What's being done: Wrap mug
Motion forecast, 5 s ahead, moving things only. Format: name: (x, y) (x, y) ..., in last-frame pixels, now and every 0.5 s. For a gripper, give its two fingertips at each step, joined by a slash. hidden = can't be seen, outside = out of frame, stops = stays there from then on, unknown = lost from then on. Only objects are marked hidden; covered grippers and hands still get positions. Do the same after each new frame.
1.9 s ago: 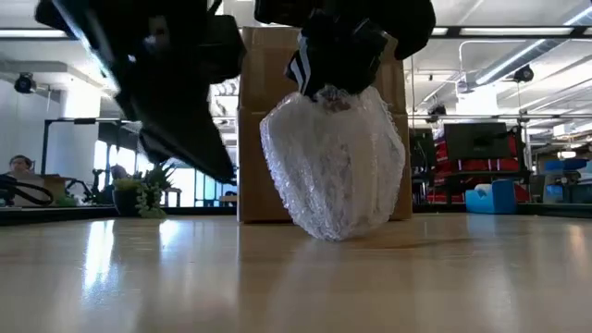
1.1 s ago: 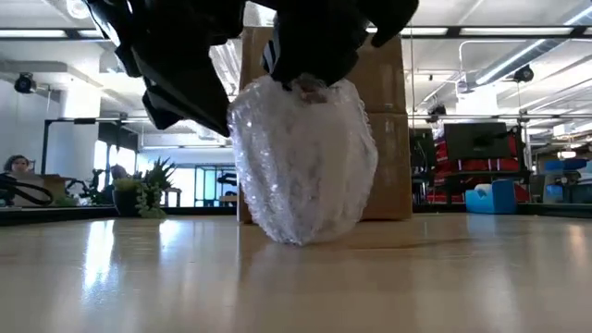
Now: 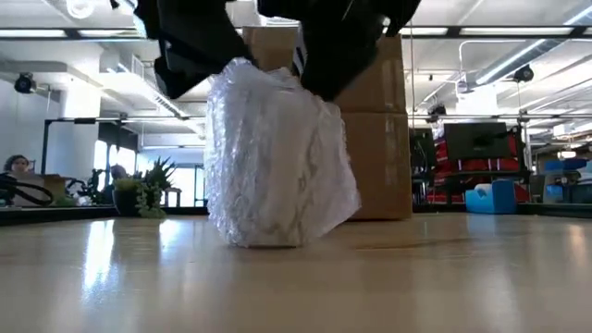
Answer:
bubble-wrapped mug: (278, 158) (280, 159) (277, 157) (281, 155) (275, 158) (278, 160) (278, 160) (286, 159) stops
left gripper: (253, 67)/(246, 73) (248, 81)/(238, 91) (239, 70)/(229, 80) (250, 23)/(242, 31) (232, 43)/(225, 50) (230, 51)/(224, 59) (218, 90)/(211, 97) (222, 95)/(215, 102) (223, 99)/(217, 105) (213, 115)/(207, 121) (216, 115)/(210, 120)
right gripper: (324, 102)/(312, 96) (316, 97)/(305, 93) (311, 95)/(299, 89) (316, 97)/(301, 90) (280, 75)/(270, 74) (298, 96)/(282, 89) (296, 99)/(279, 92) (300, 98)/(283, 91) (301, 89)/(289, 82) (311, 82)/(320, 53) (334, 145)/(286, 88)

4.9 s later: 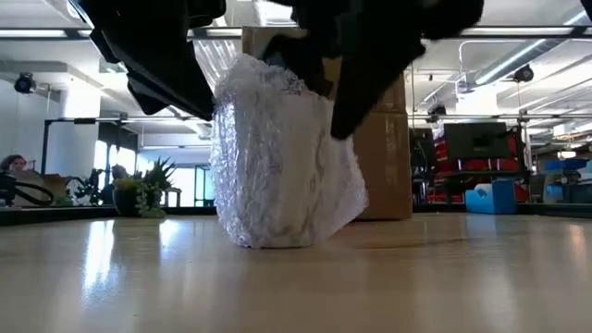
bubble-wrapped mug: (284, 156) (291, 155) (361, 41) hidden hidden hidden hidden hidden hidden hidden hidden
left gripper: (216, 115)/(210, 120) (218, 115)/(212, 120) (218, 57)/(210, 66) (228, 58)/(221, 65) (228, 63)/(221, 69) (221, 61)/(214, 68) (220, 38)/(213, 45) (209, 31)/(202, 39) (182, 50)/(176, 57) (158, 66)/(154, 72) (149, 72)/(144, 79)
right gripper: (339, 139)/(283, 81) (314, 171)/(296, 116) (381, 31)/(363, 5) outside (326, 93)/(316, 74) (338, 130)/(326, 109) (337, 57)/(335, 59) (353, 23)/(358, 36) (396, 46)/(401, 55) (431, 66)/(436, 73) (440, 80)/(445, 86)

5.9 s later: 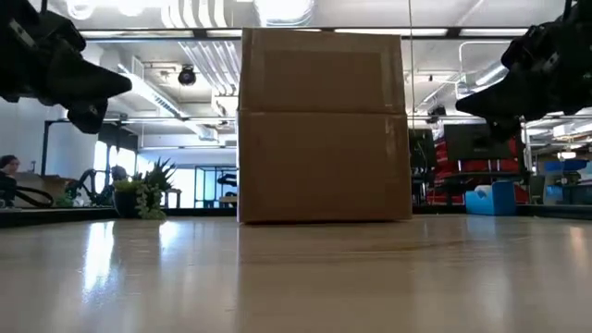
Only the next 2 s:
left gripper: (132, 83)/(128, 90) (137, 90)/(133, 97) (140, 105)/(135, 111) (140, 121)/(136, 128) (140, 132)/(135, 139)

